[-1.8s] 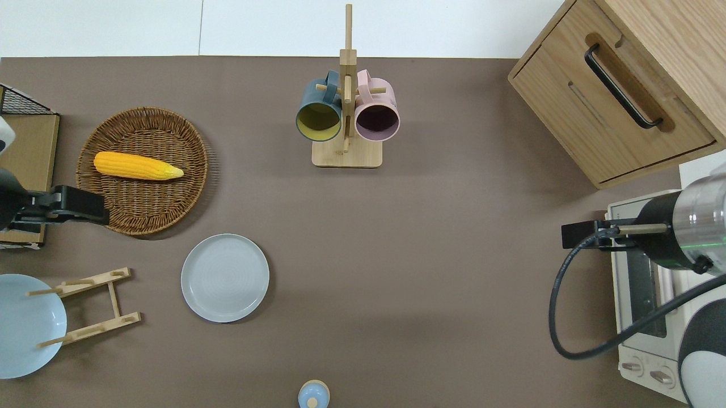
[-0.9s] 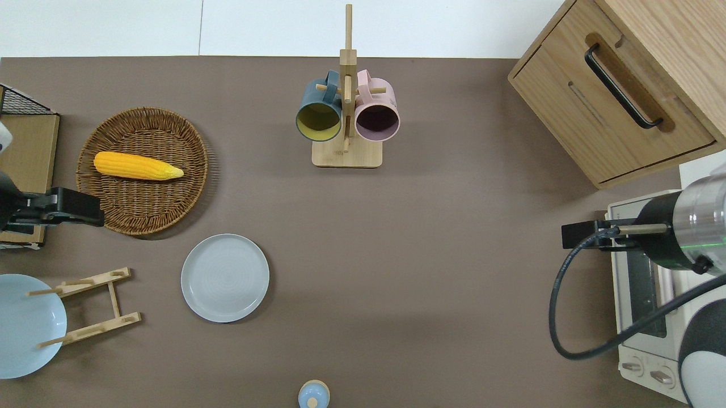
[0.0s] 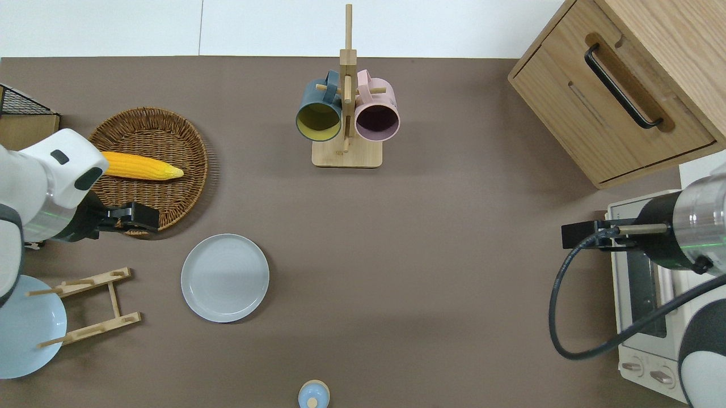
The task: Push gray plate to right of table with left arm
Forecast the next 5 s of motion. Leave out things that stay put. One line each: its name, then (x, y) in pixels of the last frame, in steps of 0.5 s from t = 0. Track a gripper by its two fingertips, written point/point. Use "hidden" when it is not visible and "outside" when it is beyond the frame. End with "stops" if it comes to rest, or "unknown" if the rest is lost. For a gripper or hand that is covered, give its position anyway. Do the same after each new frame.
gray plate: (225, 278) (225, 278) (225, 278) (225, 278) (223, 281) (225, 281) (233, 281) (257, 282) (283, 283) (312, 283) (338, 282)
robot's left gripper: (154, 229)/(99, 235) (172, 258)/(123, 263) (187, 279)/(143, 284) (196, 293)/(157, 299) (191, 294)/(177, 296) (188, 293)/(186, 293) (195, 292)/(194, 293) (219, 294)/(218, 294) (247, 297)/(246, 298) (280, 299)/(278, 300) (301, 300)/(300, 301)

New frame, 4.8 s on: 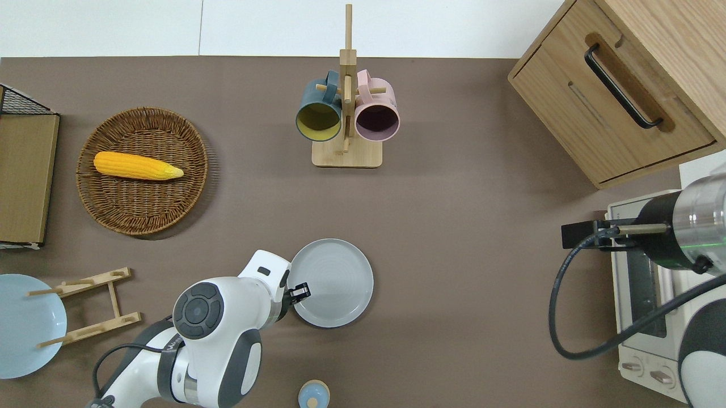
gray plate: (330, 282) (349, 281) (368, 280) (372, 280) (372, 280) (380, 277) (389, 275) (394, 273) (394, 273) (395, 273) (404, 274)
robot's left gripper: (293, 299)/(292, 300) (312, 301)/(311, 301) (334, 299)/(332, 300) (336, 298)/(335, 299) (336, 298)/(335, 299) (337, 297)/(336, 298) (357, 293)/(355, 293) (358, 292)/(357, 292) (358, 292)/(357, 292) (359, 291)/(358, 292) (374, 293)/(373, 293)

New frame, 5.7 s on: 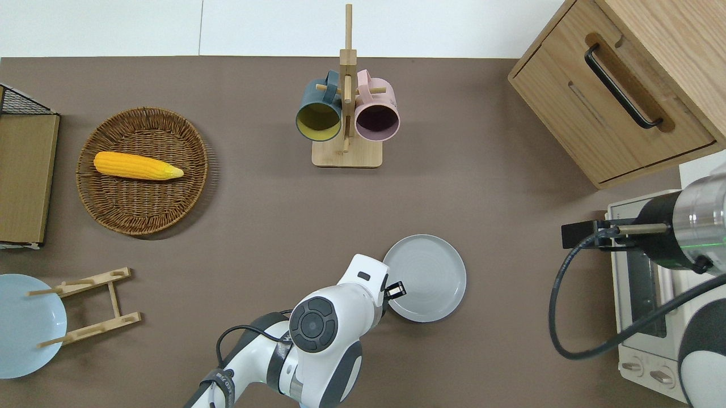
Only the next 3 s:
robot's left gripper: (388, 295)/(387, 295) (400, 297)/(385, 303) (402, 298)/(369, 312) (368, 286)/(329, 302) (290, 259)/(244, 269) (221, 237)/(169, 243) (153, 205)/(94, 211)

